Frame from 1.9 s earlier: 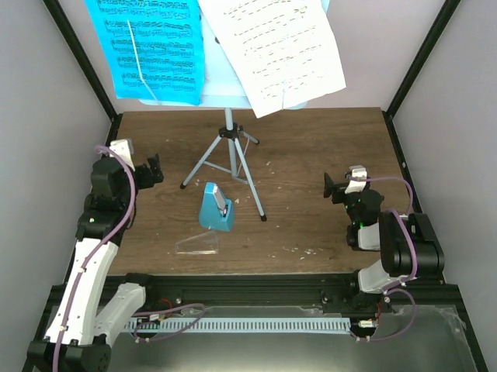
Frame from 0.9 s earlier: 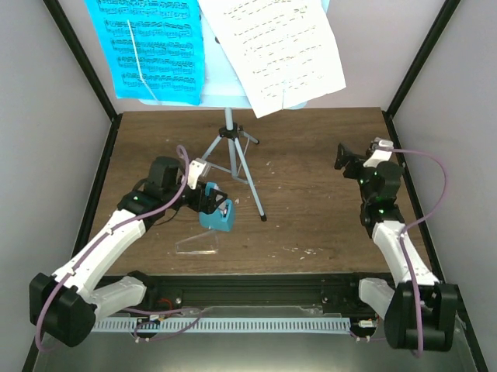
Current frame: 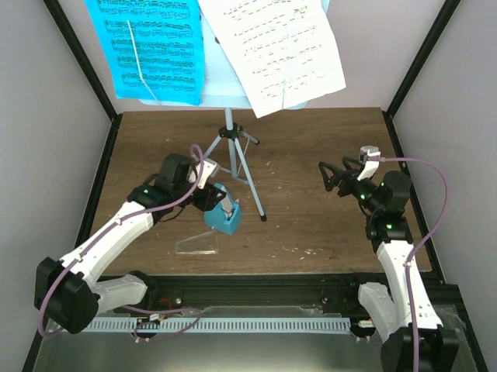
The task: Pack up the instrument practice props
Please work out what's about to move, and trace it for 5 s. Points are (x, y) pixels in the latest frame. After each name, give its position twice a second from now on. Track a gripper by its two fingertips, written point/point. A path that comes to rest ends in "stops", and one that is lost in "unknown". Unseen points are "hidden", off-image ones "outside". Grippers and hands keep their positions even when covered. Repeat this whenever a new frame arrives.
blue metronome: (222, 212) (237, 224) (237, 226) (237, 226) (237, 226) (237, 226) (239, 224) (243, 218) stops
robot's left gripper: (214, 189)/(225, 195) (229, 200)/(237, 209) (211, 186)/(231, 205) (201, 209)/(220, 211) (203, 224)/(216, 221) (208, 226)/(218, 223) (213, 224)/(222, 221) (220, 214)/(228, 212) (225, 213)/(233, 213) (212, 201)/(227, 201) (191, 148)/(213, 151)
robot's right gripper: (321, 163)/(343, 159) (312, 173)/(330, 162) (287, 182)/(303, 169) (261, 215)/(273, 197) (260, 214)/(272, 204) (259, 220)/(269, 215) (258, 221)/(263, 218) (254, 225)/(258, 223) (254, 227)/(257, 225) (253, 228)/(263, 213) (245, 213)/(257, 189)

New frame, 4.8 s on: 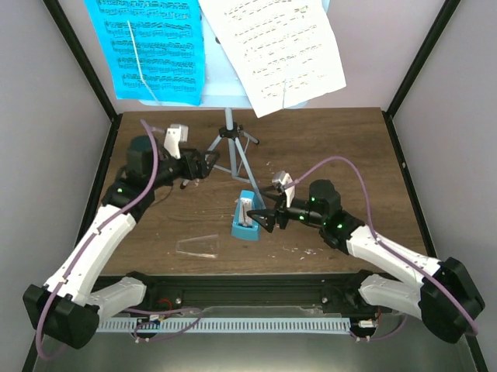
robot's left gripper: (197, 152)/(219, 154) (173, 153)/(199, 158) (171, 153)/(198, 159) (169, 153)/(196, 158) (168, 153)/(195, 158) (166, 153)/(193, 158) (166, 153)/(193, 158) (166, 154)/(193, 159) (164, 153)/(192, 160) (222, 190)/(242, 210) (226, 204)/(247, 221)
robot's right gripper: (248, 214)/(260, 192) (241, 216)/(250, 189) (239, 211)/(248, 189) (243, 211)/(251, 193) (245, 211)/(252, 195) (244, 210)/(252, 195) (243, 209)/(251, 194) (240, 212)/(253, 190) (252, 202)/(269, 177) (282, 184)/(308, 176) (281, 185)/(305, 179)

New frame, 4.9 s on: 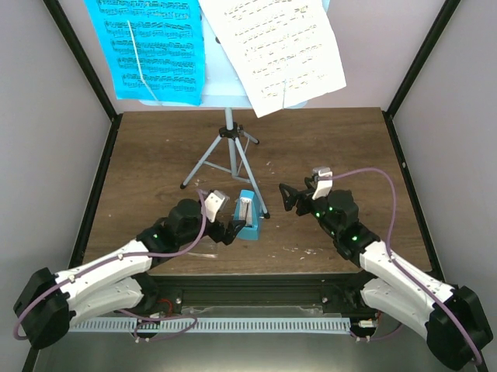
robot's left gripper: (225, 206)/(246, 223) (231, 199)/(252, 214) (236, 200)/(250, 210) (237, 201)/(248, 209) (236, 201)/(248, 210) (203, 201)/(221, 203) (162, 193)/(180, 184) (126, 179)/(155, 171) (119, 181)/(149, 173) (122, 181)/(152, 173) (123, 180)/(154, 173)
robot's right gripper: (281, 185)/(305, 179) (279, 185)/(303, 180) (279, 189)/(303, 184) (279, 189)/(303, 184) (279, 190)/(303, 185) (272, 198)/(292, 188) (221, 210)/(235, 188) (192, 243)/(206, 221) (184, 252)/(195, 228) (182, 263)/(189, 237) (187, 258)/(190, 238)

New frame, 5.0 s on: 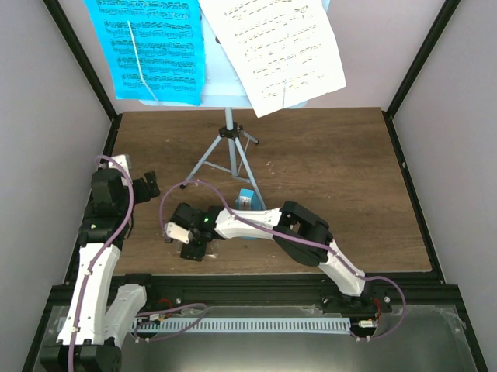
clear plastic metronome cover: (199, 246) (203, 250) (209, 237) (244, 217) (282, 208) (276, 210) (272, 209) (270, 204) (272, 191) (266, 192) (265, 194)
robot's left gripper: (123, 180)/(154, 173) (123, 180)/(154, 173) (135, 179)/(163, 175) (196, 204)/(211, 204) (225, 219)/(236, 221) (229, 219)/(239, 221) (234, 223)/(244, 225) (239, 225)/(249, 228) (235, 198)/(244, 204) (260, 212)/(264, 218) (265, 215)/(265, 215)
robot's right gripper: (186, 259)/(190, 238) (193, 258)/(196, 241) (191, 249)/(195, 231) (239, 212)/(250, 197) (273, 201)/(287, 195) (264, 202)/(277, 198) (260, 201)/(273, 196) (261, 196)/(274, 191) (263, 183)/(274, 176) (259, 184)/(268, 175) (261, 185)/(268, 176)

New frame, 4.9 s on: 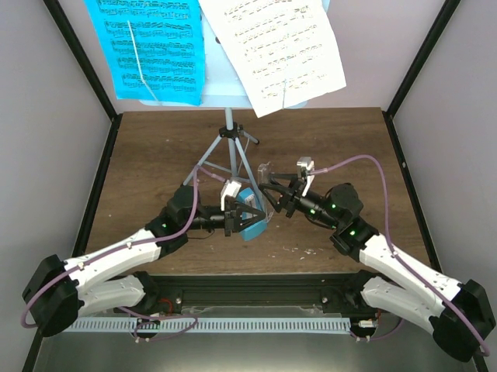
clear plastic metronome cover: (266, 193) (263, 200) (263, 207) (265, 212) (265, 212) (268, 222) (263, 220) (259, 218) (258, 216) stops
robot's left gripper: (264, 215)/(265, 215) (263, 220)/(263, 220) (262, 232)/(262, 232) (262, 235)/(261, 235) (262, 232)/(262, 235) (230, 190)/(240, 197) (234, 183)/(244, 186) stops
robot's right gripper: (261, 185)/(268, 176) (258, 193)/(270, 175) (262, 198)/(264, 178) (262, 199)/(262, 188) (262, 198)/(263, 188) (266, 211)/(271, 200) (255, 214)/(264, 204) (254, 206)/(265, 196) (251, 208)/(262, 198) stops

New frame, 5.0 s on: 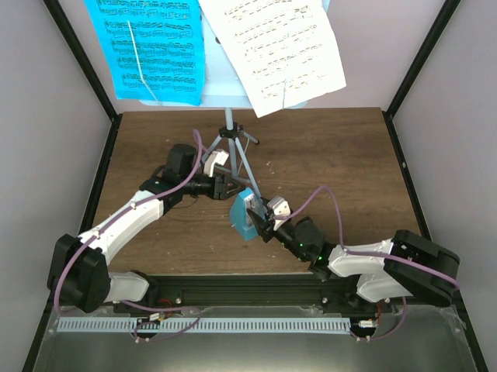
blue metronome: (248, 215) (248, 215) (247, 215) (246, 216) (246, 215) (246, 215) (247, 214) (243, 216) (242, 216) (238, 213) (237, 213)
clear plastic metronome cover: (255, 216) (253, 215) (252, 215) (251, 212) (251, 212) (251, 212) (251, 210) (249, 212) (248, 212) (244, 209) (244, 209)
robot's left gripper: (238, 185)/(245, 187) (237, 184)/(244, 187) (237, 184)/(244, 186) (232, 181)/(244, 186) (235, 186)/(254, 202) (238, 192)/(253, 204) (241, 191)/(251, 200) (232, 194)/(253, 205) (207, 192)/(228, 193) (204, 200)/(224, 197) (199, 213)/(219, 211)
robot's right gripper: (248, 209)/(260, 200) (247, 210)/(258, 200) (242, 212)/(256, 200) (239, 219)/(263, 201) (265, 210)/(289, 192) (276, 208)/(301, 196) (277, 210)/(302, 198) (275, 217)/(298, 206) (265, 219)/(281, 215) (253, 208)/(269, 206) (257, 203)/(279, 200)

